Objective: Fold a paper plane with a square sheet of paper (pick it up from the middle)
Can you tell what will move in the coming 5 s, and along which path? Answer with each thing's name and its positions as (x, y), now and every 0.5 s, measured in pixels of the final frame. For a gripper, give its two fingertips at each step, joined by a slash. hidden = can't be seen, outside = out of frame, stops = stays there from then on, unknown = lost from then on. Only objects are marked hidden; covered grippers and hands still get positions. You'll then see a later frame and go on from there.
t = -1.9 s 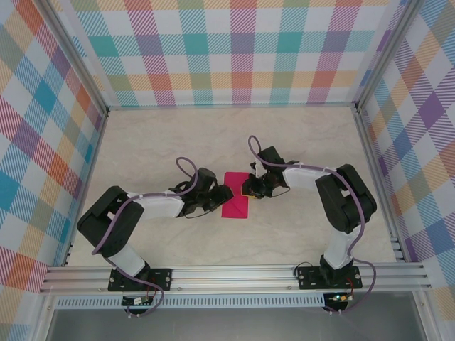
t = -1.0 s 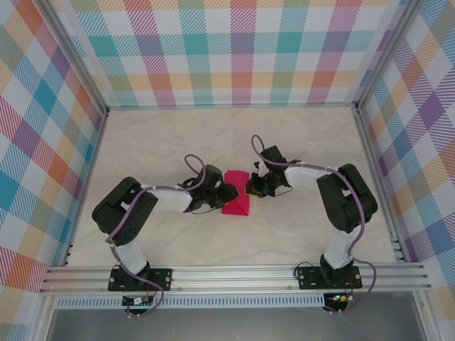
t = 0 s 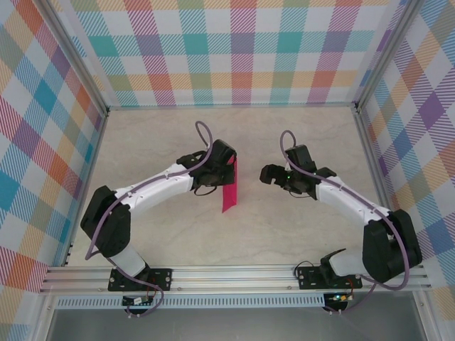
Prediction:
red paper sheet: (230, 182) (200, 158) (206, 173) (215, 180) (223, 186) (225, 188) (226, 190) (229, 194) stops
robot's left gripper: (228, 177)/(228, 177) (209, 161)/(209, 161) (217, 178)/(217, 178) (223, 187)/(229, 190) (239, 178)/(253, 180) (181, 187)/(203, 180) (158, 198)/(180, 184) (160, 199)/(182, 186) (178, 195)/(198, 183) (221, 185)/(232, 180) (223, 188)/(233, 183)
robot's right gripper: (264, 176)/(285, 183) (281, 174)/(304, 183) (293, 176)/(314, 189) (294, 176)/(315, 190) (293, 177)/(312, 190) (241, 180)/(259, 185) (204, 185)/(220, 186) (207, 199)/(221, 195) (217, 195)/(233, 191) (238, 200)/(255, 207) (235, 202)/(250, 209)

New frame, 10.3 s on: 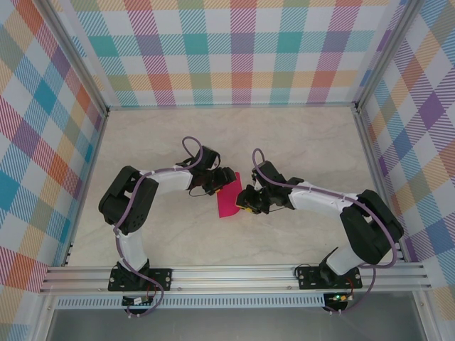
robot's right gripper: (237, 205)/(242, 207) (242, 212)/(249, 215) (238, 212)/(246, 216) (237, 209)/(243, 212) (238, 207)/(246, 212) (237, 208)/(247, 214) (234, 208)/(243, 214) (236, 206)/(244, 211) (240, 208)/(241, 209) (235, 203)/(236, 203) (233, 202)/(234, 202)

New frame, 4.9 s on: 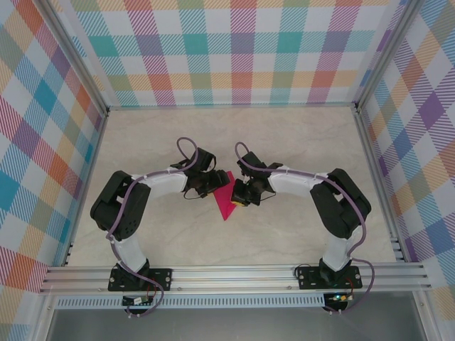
robot's left gripper: (213, 190)/(226, 183) (214, 189)/(227, 182) (215, 189)/(227, 182) (215, 189)/(227, 182) (215, 189)/(227, 182) (215, 189)/(228, 182) (210, 188)/(223, 180) (201, 190)/(214, 181) (205, 192)/(215, 185) (219, 194)/(221, 193) (221, 198)/(221, 198)
robot's right gripper: (233, 202)/(234, 202) (228, 198)/(229, 198) (226, 198)/(226, 199) (224, 200)/(225, 200) (224, 200)/(226, 200) (224, 201)/(226, 201) (222, 200)/(226, 202) (219, 199)/(226, 202) (223, 201)/(226, 202) stops

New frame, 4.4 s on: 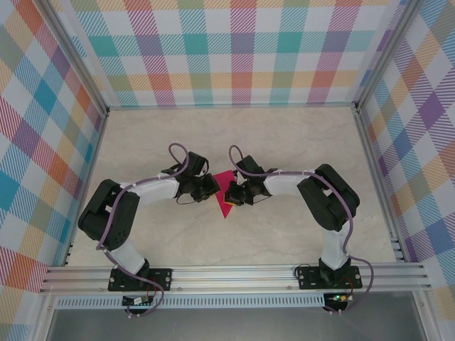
robot's left gripper: (217, 192)/(219, 191) (221, 197)/(222, 197) (220, 200)/(220, 200) (220, 200)/(220, 200) (220, 200)/(220, 200) (220, 200)/(220, 200) (218, 200)/(218, 200) stops
robot's right gripper: (226, 202)/(226, 202) (226, 202)/(226, 202) (226, 202)/(226, 202) (226, 202)/(226, 202) (227, 201)/(227, 201) (224, 212)/(224, 212) (224, 216)/(224, 216) (225, 207)/(228, 207) (228, 197)/(230, 197) (232, 195)/(234, 196) (230, 191)/(232, 192)

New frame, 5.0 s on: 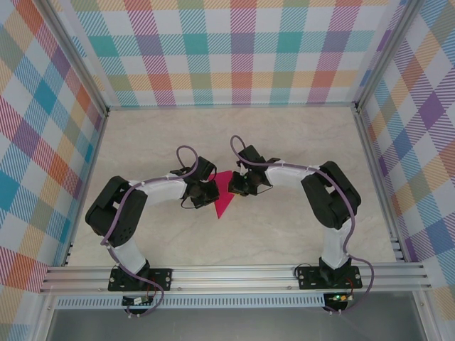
robot's left gripper: (215, 199)/(215, 199) (215, 199)/(215, 199) (215, 199)/(215, 199) (216, 196)/(216, 196) (223, 202)/(225, 201) (224, 209)/(226, 208) (222, 209)/(223, 209) (220, 214)/(221, 214) (215, 222)/(216, 222) (219, 212)/(219, 211) (220, 210)/(220, 210)
robot's right gripper: (230, 191)/(232, 192) (239, 186)/(241, 187) (226, 191)/(227, 192) (228, 196)/(228, 196) stops

